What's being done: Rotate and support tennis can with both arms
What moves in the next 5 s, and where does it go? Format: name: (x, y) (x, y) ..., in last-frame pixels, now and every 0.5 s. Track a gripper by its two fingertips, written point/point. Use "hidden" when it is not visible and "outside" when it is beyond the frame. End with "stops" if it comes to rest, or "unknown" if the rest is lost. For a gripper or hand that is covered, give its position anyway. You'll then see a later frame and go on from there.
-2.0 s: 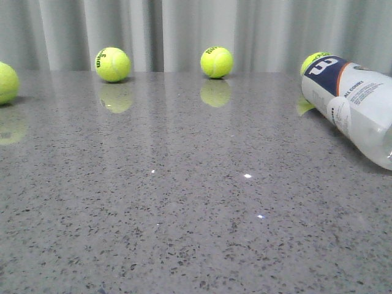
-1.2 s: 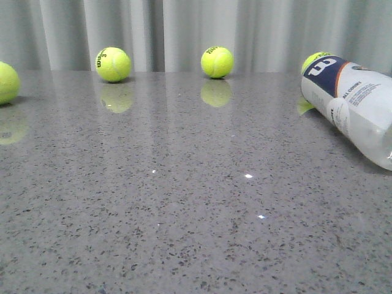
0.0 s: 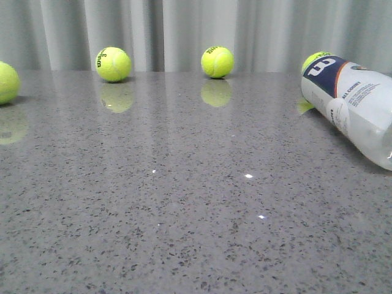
white and blue tennis ball can: (358, 108) (358, 108) (358, 108) (361, 108) (338, 60) (241, 48) (230, 97) (228, 107) (225, 110) (222, 123) (222, 120)
robot's right gripper: outside outside (373, 25)/outside (338, 88)/(388, 97) (308, 40)/(348, 44) (228, 47)/(236, 33) (222, 106)/(218, 89) (219, 109)/(220, 89) (211, 65)/(219, 45) outside outside

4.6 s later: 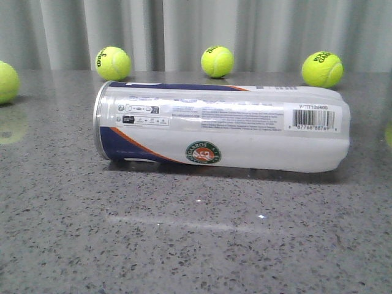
white and blue tennis ball can: (222, 126) (222, 119) (223, 112) (222, 120) (221, 122) (222, 114) (222, 113) (222, 120) (222, 122) (228, 113) (219, 45)
robot's left gripper: outside outside outside outside outside outside outside (24, 74)/(50, 38) (105, 106)/(127, 69) (149, 95)/(158, 75) (162, 29)/(163, 25)

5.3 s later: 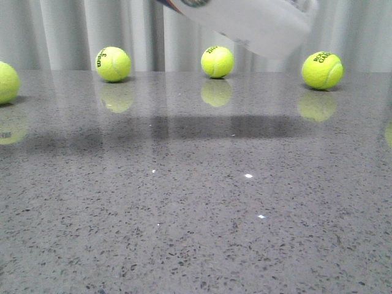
white and blue tennis ball can: (211, 0) (143, 30) (102, 48) (96, 50) (121, 40) (147, 38) stops

